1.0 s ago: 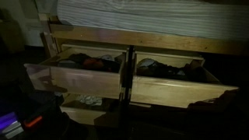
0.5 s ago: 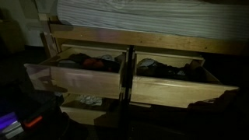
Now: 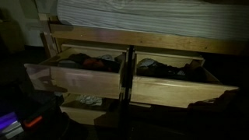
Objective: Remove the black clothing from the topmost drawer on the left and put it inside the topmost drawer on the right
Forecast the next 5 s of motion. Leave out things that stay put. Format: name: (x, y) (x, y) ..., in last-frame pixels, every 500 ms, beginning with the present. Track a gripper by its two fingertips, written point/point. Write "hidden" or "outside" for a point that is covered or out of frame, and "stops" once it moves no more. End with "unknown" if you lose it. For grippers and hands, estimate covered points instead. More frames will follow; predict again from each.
gripper: outside (57, 18)/(41, 13) (59, 26)/(44, 23) (74, 38)/(61, 37) (75, 44)/(63, 42) (85, 60)/(75, 58) (90, 64)/(81, 61) (98, 70)/(90, 68) (97, 70)/(88, 68) (96, 71)/(91, 70) (96, 71)/(95, 70)

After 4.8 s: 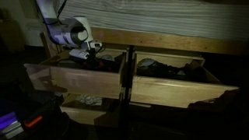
black clothing: (103, 69) (103, 69) (105, 65) (121, 54) (134, 45) (142, 40) (149, 33) (158, 23) (164, 18) (165, 23) (166, 28)
gripper: (96, 71)/(94, 70) (95, 72)/(94, 71) (109, 54)/(109, 54) (126, 31)/(126, 31) (138, 12)/(138, 12) (143, 3)/(143, 3) outside outside outside outside outside

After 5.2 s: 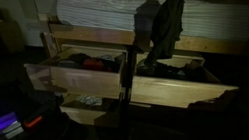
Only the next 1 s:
black clothing: (166, 30) (184, 43) (172, 72)
gripper: outside (189, 6)/(189, 6) (192, 10)/(189, 8)

